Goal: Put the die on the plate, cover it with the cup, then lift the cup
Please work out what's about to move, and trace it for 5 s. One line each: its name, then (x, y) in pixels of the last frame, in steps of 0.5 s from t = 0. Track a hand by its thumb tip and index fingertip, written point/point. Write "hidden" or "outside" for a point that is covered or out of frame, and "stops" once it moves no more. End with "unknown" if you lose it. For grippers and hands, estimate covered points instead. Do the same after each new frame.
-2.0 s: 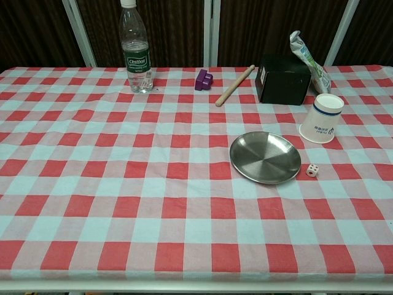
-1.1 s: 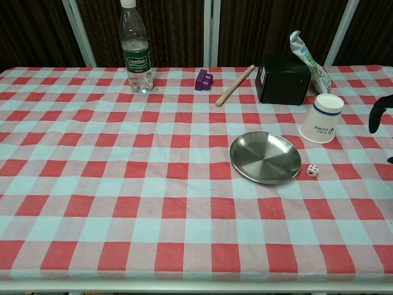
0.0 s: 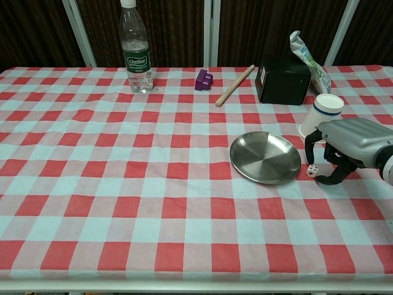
white die: (313, 170) (312, 168) (304, 160) (266, 154) (264, 144) (264, 144) (264, 144) (264, 144) (264, 144) hidden hidden
white paper cup: (322, 119) (322, 119) (322, 119) (322, 119) (322, 119) (322, 119) (320, 118) (312, 112) (293, 108) (268, 130) (262, 138)
five-fingered robot hand: (317, 178)/(311, 162) (313, 175)/(308, 163) (305, 167)/(300, 155) (270, 160)/(262, 146) (301, 136)/(278, 89) (337, 110)/(325, 60) (336, 121)/(328, 83) (323, 114)/(313, 83) (304, 111)/(290, 79) (278, 133)/(263, 103) (271, 141)/(257, 113)

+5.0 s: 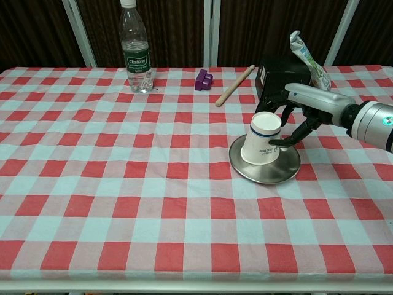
white paper cup: (262, 139) (266, 149) (263, 157) (265, 145) (260, 150) (261, 150) (262, 151) (264, 150) (263, 152) (261, 154) (260, 157)
round steel plate: (265, 157) (265, 165) (262, 173) (263, 164) (263, 165) (263, 165) (263, 165) (263, 165) (262, 167) (261, 173) (263, 171)
five-fingered robot hand: (270, 142)/(257, 114) (277, 153)/(260, 122) (275, 161)/(256, 132) (275, 149)/(258, 120) (271, 154)/(253, 125) (272, 155)/(255, 125) (274, 155)/(257, 126) (276, 154)/(259, 125) (275, 157)/(258, 127) (272, 159)/(255, 129) (272, 162)/(254, 133)

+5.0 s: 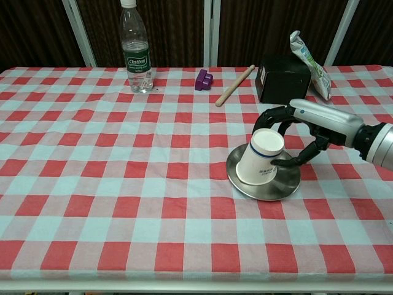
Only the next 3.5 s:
white paper cup: (260, 157) (260, 154) (263, 154) (261, 156) (261, 156) (260, 148) (295, 122) (328, 128)
five-fingered robot hand: (272, 162)/(254, 133) (271, 159)/(254, 130) (279, 159)/(261, 122) (296, 161)/(277, 98) (310, 163)/(285, 115) (280, 148)/(260, 118) (307, 121)/(292, 94) (336, 127)/(323, 103)

